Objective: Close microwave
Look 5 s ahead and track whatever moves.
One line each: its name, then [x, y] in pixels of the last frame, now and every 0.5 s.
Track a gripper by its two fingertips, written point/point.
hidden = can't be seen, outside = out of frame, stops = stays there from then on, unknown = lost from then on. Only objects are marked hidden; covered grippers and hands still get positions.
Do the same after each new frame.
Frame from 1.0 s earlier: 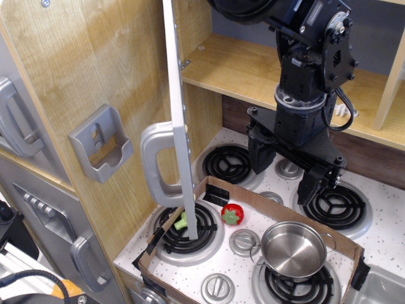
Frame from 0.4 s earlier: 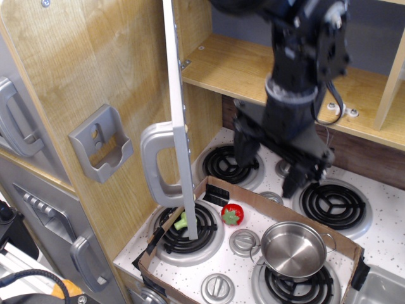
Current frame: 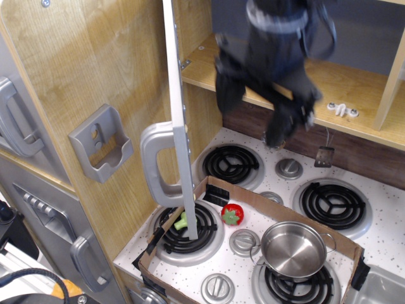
gray microwave door with handle: [174, 117] [174, 117] [174, 117] [175, 117] [178, 117] [203, 112] [235, 103] [265, 85] [280, 72] [284, 62] [285, 54]
black robot gripper: [225, 112]/[273, 146] [180, 42]/[224, 76] [135, 0]/[168, 29] [121, 9]/[146, 50] [120, 45]/[144, 83] [153, 71]/[178, 102] [194, 80]/[219, 110] [231, 64]/[257, 94] [256, 50]/[283, 81] [276, 39]/[303, 71] [291, 31]/[318, 61]

